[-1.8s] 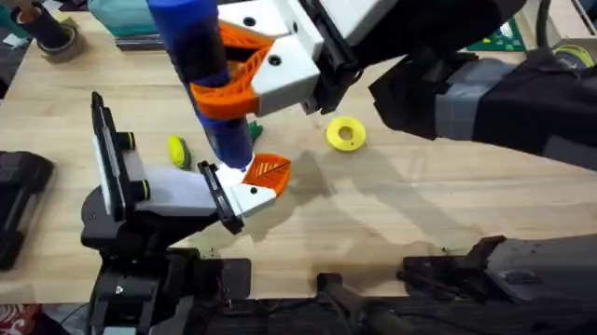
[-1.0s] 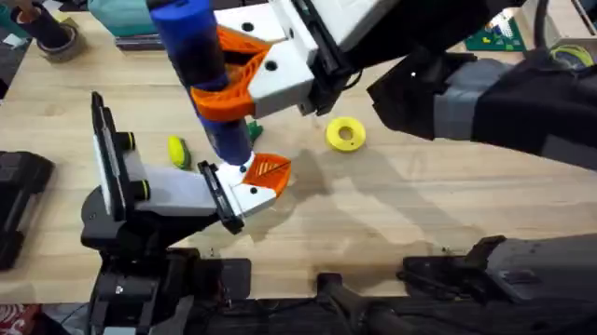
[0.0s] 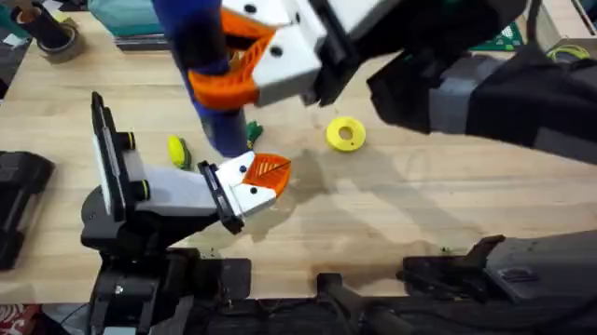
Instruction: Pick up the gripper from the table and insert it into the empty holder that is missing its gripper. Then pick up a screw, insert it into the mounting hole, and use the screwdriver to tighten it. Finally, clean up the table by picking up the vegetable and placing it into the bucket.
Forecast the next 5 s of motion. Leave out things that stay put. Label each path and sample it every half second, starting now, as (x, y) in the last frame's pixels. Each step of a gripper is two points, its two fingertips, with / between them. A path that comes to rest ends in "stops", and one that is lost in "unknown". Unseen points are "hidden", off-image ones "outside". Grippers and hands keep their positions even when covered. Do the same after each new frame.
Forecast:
blue electric screwdriver: (205, 67) (197, 30) (193, 8) (198, 44) (199, 66) (200, 71) (201, 77) (202, 81) (205, 83) (206, 84) (209, 88)
right gripper: (188, 72)/(185, 22) outside outside (167, 33)/(166, 3) (176, 64)/(173, 16) (178, 71)/(176, 25) (181, 79)/(178, 33) (184, 85)/(181, 39) (188, 87)/(184, 41) (189, 87)/(185, 42) (193, 92)/(189, 47)

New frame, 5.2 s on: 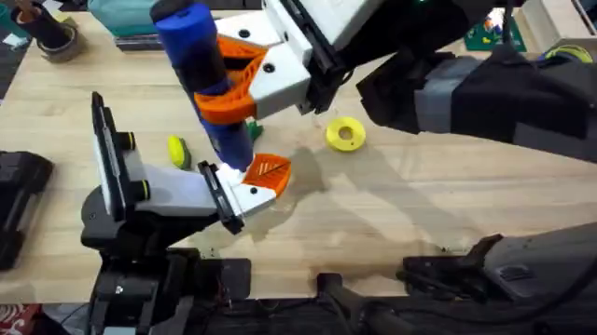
blue electric screwdriver: (211, 89) (211, 88) (213, 88) (212, 88) (205, 35) (215, 3) (297, 19) (388, 61) (426, 102) (440, 132) (439, 128)
right gripper: (195, 94)/(190, 49) (195, 91)/(191, 48) (197, 91)/(192, 48) (196, 91)/(192, 48) outside outside (304, 7)/(322, 0) (356, 59)/(368, 41) (399, 115)/(406, 88) (413, 149)/(416, 121) (414, 166)/(417, 98)

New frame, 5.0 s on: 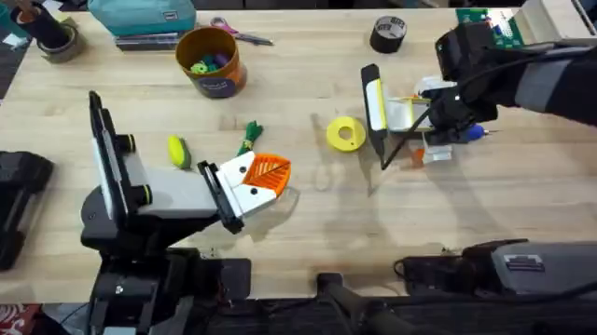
blue electric screwdriver: (439, 128) (438, 125) (435, 117) stops
left gripper: (289, 160)/(291, 163) (280, 147)/(299, 178) (249, 111)/(291, 155) (198, 78)/(259, 105) (170, 91)/(233, 100) (175, 117)/(236, 125) (197, 128)/(256, 137) (212, 135)/(265, 147) (224, 141)/(268, 152) (236, 144)/(258, 151) (221, 97)/(232, 101)
right gripper: (414, 166)/(417, 98) (412, 126)/(421, 67) (422, 55)/(464, 20) (442, 54)/(515, 35) (447, 125)/(517, 107) (446, 131)/(516, 113) stops

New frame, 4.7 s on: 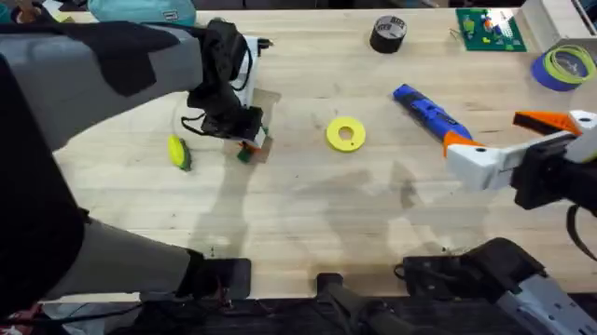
green toy asparagus bundle: (253, 144) hidden hidden (208, 55) (214, 61) stops
left gripper: (243, 145)/(253, 150) (206, 65)/(218, 68) (191, 30)/(203, 33) (198, 51)/(218, 57) (177, 49)/(229, 60) (146, 52)/(212, 58) (127, 105)/(202, 101) (132, 145)/(198, 130) (142, 164)/(195, 147) (156, 167)/(190, 157) (165, 165)/(184, 160)

